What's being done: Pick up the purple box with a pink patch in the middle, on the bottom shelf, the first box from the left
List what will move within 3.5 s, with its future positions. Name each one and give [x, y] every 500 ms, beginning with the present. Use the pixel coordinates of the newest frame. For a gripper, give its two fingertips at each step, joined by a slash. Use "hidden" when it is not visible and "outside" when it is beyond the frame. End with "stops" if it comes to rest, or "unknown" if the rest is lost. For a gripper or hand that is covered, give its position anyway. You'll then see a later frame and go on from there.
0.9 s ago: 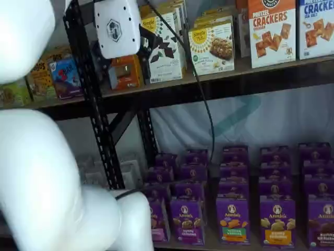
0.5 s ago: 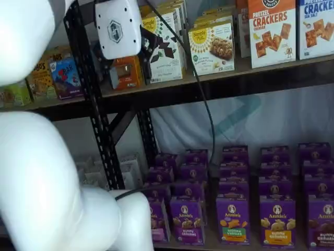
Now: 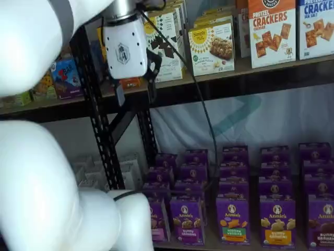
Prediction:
gripper: [122, 101]/[151, 99] [130, 129]/[156, 129] [139, 153]/[164, 151] [144, 172]/[168, 172] [147, 194]/[169, 193] [148, 205]/[169, 205] [147, 209]/[167, 210] [147, 208]/[166, 208]

